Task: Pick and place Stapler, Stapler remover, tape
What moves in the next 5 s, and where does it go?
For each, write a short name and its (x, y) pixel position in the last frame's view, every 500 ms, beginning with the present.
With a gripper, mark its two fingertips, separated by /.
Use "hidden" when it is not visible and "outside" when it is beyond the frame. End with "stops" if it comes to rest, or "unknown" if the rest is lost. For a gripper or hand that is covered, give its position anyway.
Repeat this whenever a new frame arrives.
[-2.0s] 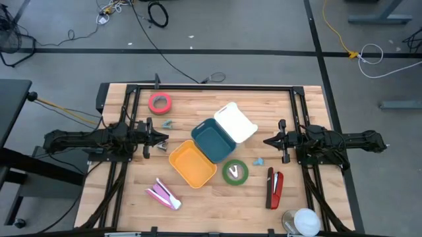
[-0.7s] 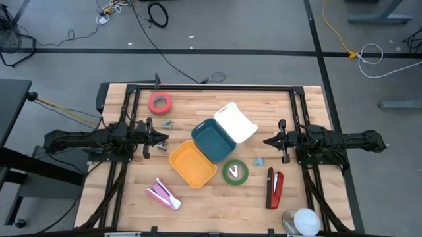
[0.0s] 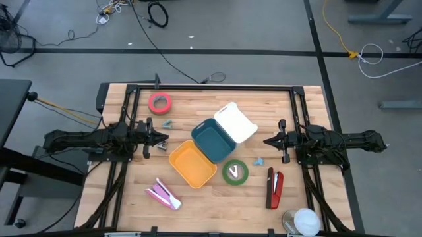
robot's left gripper: (169, 137)/(169, 138) (169, 137)/(169, 138) (169, 137)/(169, 138) (169, 135)/(169, 136) (162, 124)/(162, 124) (155, 120)/(154, 121) (151, 113)/(151, 114) (152, 105)/(152, 105) (161, 102)/(161, 103) (164, 103)/(165, 104) (168, 105)/(168, 106)

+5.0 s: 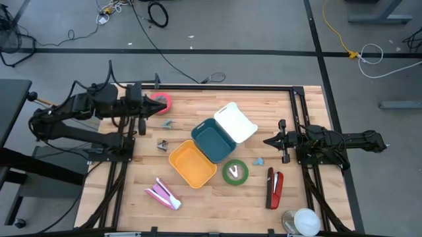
robot's left gripper: (168, 105)/(168, 106) (164, 88)/(164, 89) (164, 89)/(164, 90) (167, 98)/(167, 99) (169, 103)/(170, 103) (171, 106)/(173, 109) (166, 106)/(171, 112) (161, 105)/(167, 111) (162, 105)/(168, 112) stops

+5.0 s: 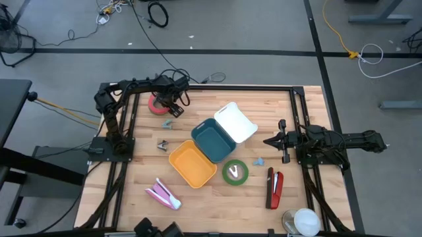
red tape roll: (160, 103) (160, 102) (160, 101) (160, 101) (160, 100) (160, 100) (162, 99) (178, 97) (197, 94) (207, 102) (211, 118)
robot's left gripper: (165, 105)/(171, 111) (166, 105)/(171, 110) (166, 106)/(170, 109) (167, 106)/(170, 109) (164, 107)/(167, 111) (165, 104)/(167, 108) (168, 105)/(171, 108) (183, 100)/(186, 104) (200, 101)/(202, 105) (208, 111)/(208, 116) (211, 126)/(210, 131)

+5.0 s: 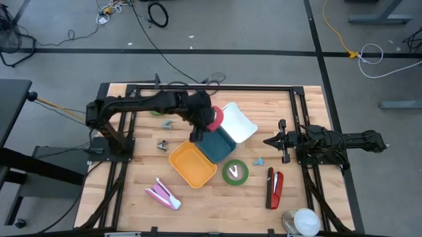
red tape roll: (211, 118) (213, 129) (212, 134) (211, 135) (208, 139) (206, 144) (204, 146) (198, 150) (193, 154) (192, 156) (191, 158)
robot's left gripper: (211, 126)/(210, 131) (212, 136)/(211, 141) (211, 141)/(210, 146) (210, 142)/(209, 146) (202, 148)/(201, 153) (200, 153)/(198, 158) (201, 154)/(199, 159) (191, 159)/(189, 164) (188, 167)/(186, 172) stops

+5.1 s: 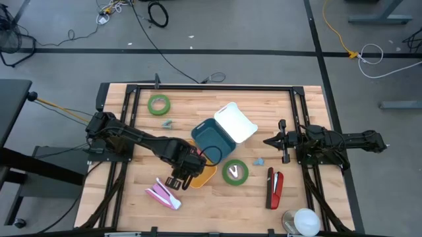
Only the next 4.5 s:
robot's left gripper: (187, 169)/(185, 174) (187, 169)/(185, 174) (188, 168)/(185, 173) (185, 164)/(182, 169) (185, 163)/(181, 170) (180, 160)/(175, 169) (181, 143)/(178, 152) (179, 134)/(178, 143) (182, 130)/(182, 138) (184, 126)/(185, 137)

